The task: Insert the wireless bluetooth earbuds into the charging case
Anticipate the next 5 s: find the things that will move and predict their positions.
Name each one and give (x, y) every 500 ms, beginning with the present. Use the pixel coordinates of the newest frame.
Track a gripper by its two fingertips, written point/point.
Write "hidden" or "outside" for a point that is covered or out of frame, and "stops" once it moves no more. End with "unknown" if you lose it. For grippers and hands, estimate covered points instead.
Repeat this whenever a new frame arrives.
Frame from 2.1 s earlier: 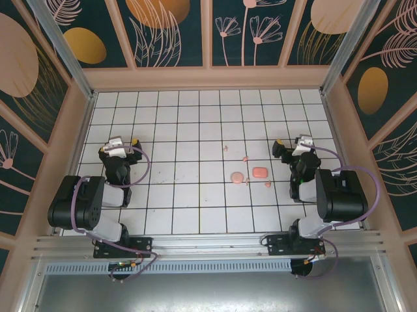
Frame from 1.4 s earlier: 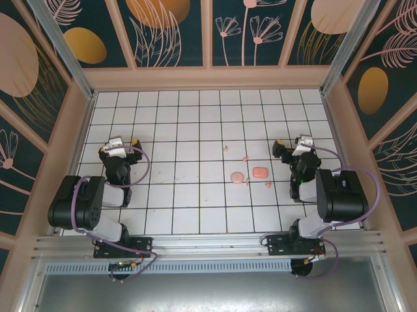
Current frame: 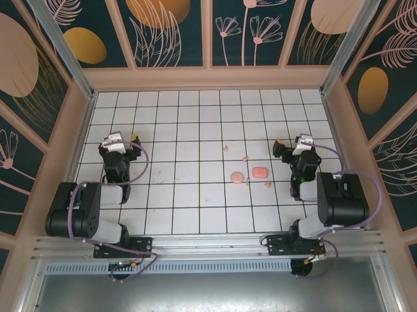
pink rectangular charging case: (260, 172) (260, 172) (260, 172) (260, 172) (260, 172) (260, 172) hidden (227, 144) (217, 142) (208, 142) (204, 142)
robot's left gripper: (109, 141)/(132, 136) (143, 123)/(161, 123) (157, 141)/(173, 141) (157, 142)/(173, 142) (157, 144)/(173, 144) (158, 143)/(173, 143) (171, 135)/(184, 139) (185, 136)/(194, 145) (201, 142)/(210, 152) (201, 139)/(209, 147) (204, 141)/(207, 144)
robot's right gripper: (280, 140)/(302, 142) (276, 116)/(298, 123) (255, 165)/(275, 168) (253, 172)/(271, 173) (253, 172)/(268, 173) (254, 171)/(267, 172) (249, 151)/(260, 156) (228, 138)/(235, 142) (211, 136)/(217, 140) (206, 137)/(211, 141) (203, 137)/(209, 141)

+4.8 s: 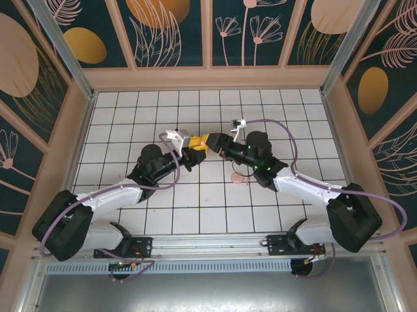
pink rectangular charging case: (204, 142) (204, 141) (208, 146) (211, 151) (213, 153) (212, 153) (219, 150) (211, 159) stops
robot's left gripper: (203, 140)/(208, 145) (204, 141)/(207, 144) (206, 145)/(207, 148) (211, 151)/(211, 154) (211, 152)/(211, 155) (211, 152)/(211, 156) (208, 144)/(211, 155) (202, 152)/(205, 166) (204, 156)/(206, 168) (205, 160)/(206, 165) (205, 160)/(205, 165)
robot's right gripper: (204, 138)/(209, 142) (206, 136)/(215, 140) (225, 141)/(234, 134) (220, 151)/(224, 136) (219, 158)/(219, 147) (218, 157)/(218, 152) (223, 154)/(224, 149) (217, 162)/(217, 157) (214, 165)/(214, 159) (212, 165)/(213, 156) (215, 159)/(217, 149)

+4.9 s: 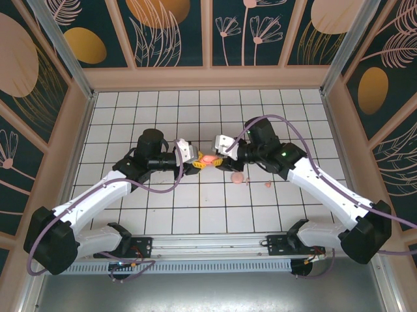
robot's right gripper: (214, 162)/(215, 152) (216, 156)/(219, 146) (231, 141)/(237, 135) (247, 162)/(254, 163) (256, 170)/(263, 172) (265, 172)/(273, 175) (259, 174)/(266, 176) (259, 177)/(268, 179) (263, 184)/(272, 187) stops

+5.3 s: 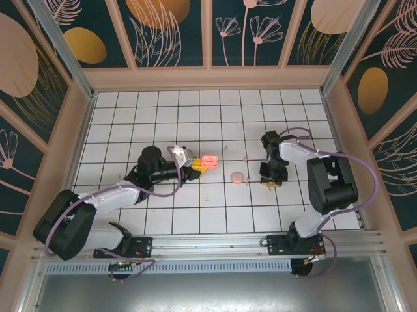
pink rectangular charging case: (209, 162) (209, 162) (210, 155) (208, 147) stops
pink earbud: (269, 186) (269, 186) (259, 168) hidden hidden (215, 143) stops
robot's left gripper: (205, 165)/(206, 168) (205, 165)/(206, 168) (206, 159)/(207, 161) (205, 151)/(206, 153) stops
robot's right gripper: (266, 184)/(272, 185) (266, 184)/(271, 185) (248, 157)/(253, 158) (226, 138)/(230, 139) (221, 134)/(225, 135) (218, 137)/(221, 138) (216, 138)/(220, 138) (216, 138)/(220, 139) (215, 140)/(219, 140) (213, 144)/(221, 144) (219, 134)/(230, 133)

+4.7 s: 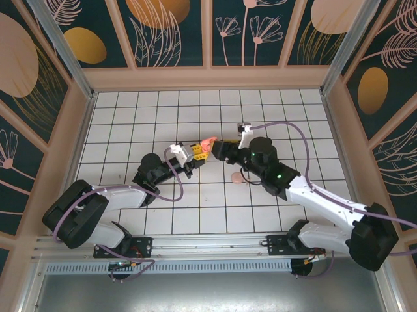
robot's right gripper: (213, 142)/(224, 142) (222, 134)/(231, 134) (219, 141)/(225, 141) (218, 142)/(222, 142) (219, 144)/(222, 144) (218, 144)/(221, 144) (219, 144)/(222, 145) (217, 146)/(221, 147) (220, 139)/(227, 139) (218, 137)/(226, 136) (216, 140)/(223, 140)

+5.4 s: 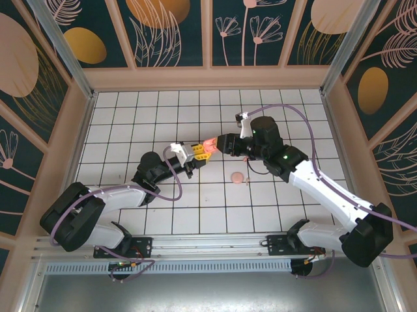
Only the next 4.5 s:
robot's right gripper: (217, 141)/(224, 140) (219, 144)/(224, 144) (226, 139)/(231, 138) (220, 140)/(227, 140) stops

